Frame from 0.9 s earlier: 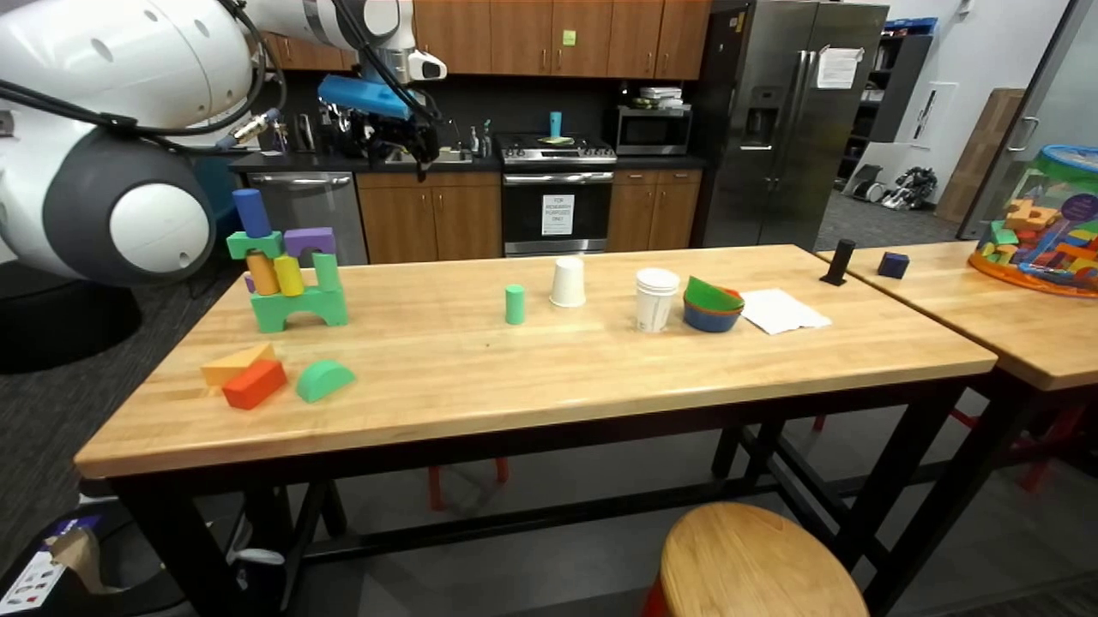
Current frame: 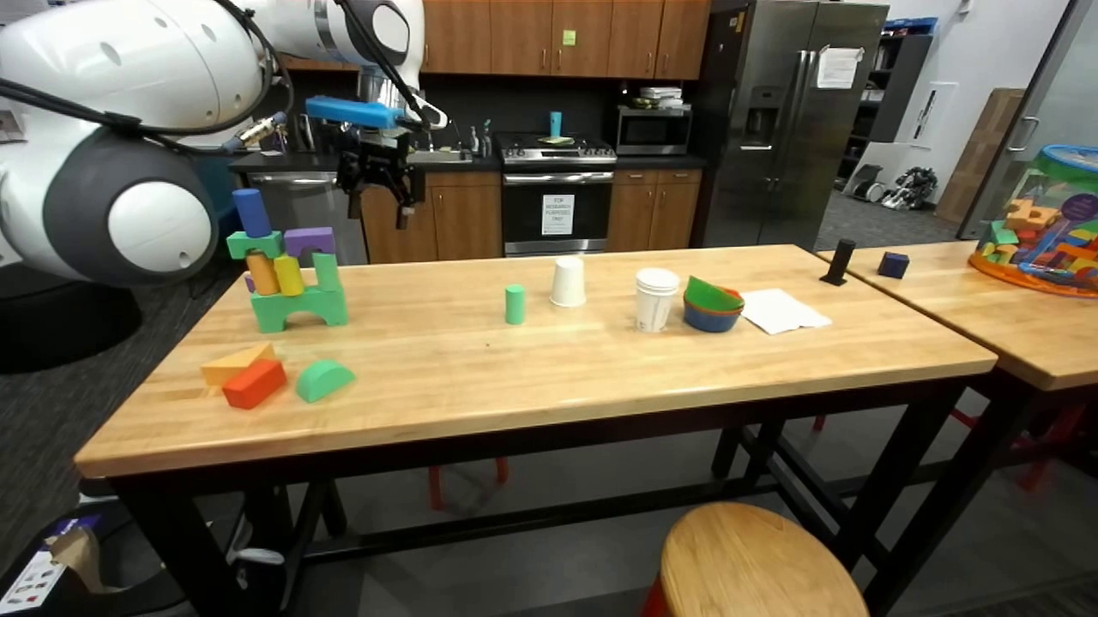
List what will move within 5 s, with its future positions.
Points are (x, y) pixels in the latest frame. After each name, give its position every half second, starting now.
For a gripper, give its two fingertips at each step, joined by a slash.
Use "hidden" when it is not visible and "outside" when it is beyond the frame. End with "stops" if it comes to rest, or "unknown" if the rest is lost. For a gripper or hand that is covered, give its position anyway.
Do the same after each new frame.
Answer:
black two-finger robot gripper: (353, 216)/(401, 228) (307, 177)/(369, 193) (302, 169)/(368, 185) (303, 152)/(370, 168) (310, 121)/(375, 138) (335, 136)/(395, 154) (336, 141)/(396, 158) (331, 140)/(392, 157) (308, 125)/(371, 142) (298, 111)/(362, 128) (298, 102)/(362, 119)

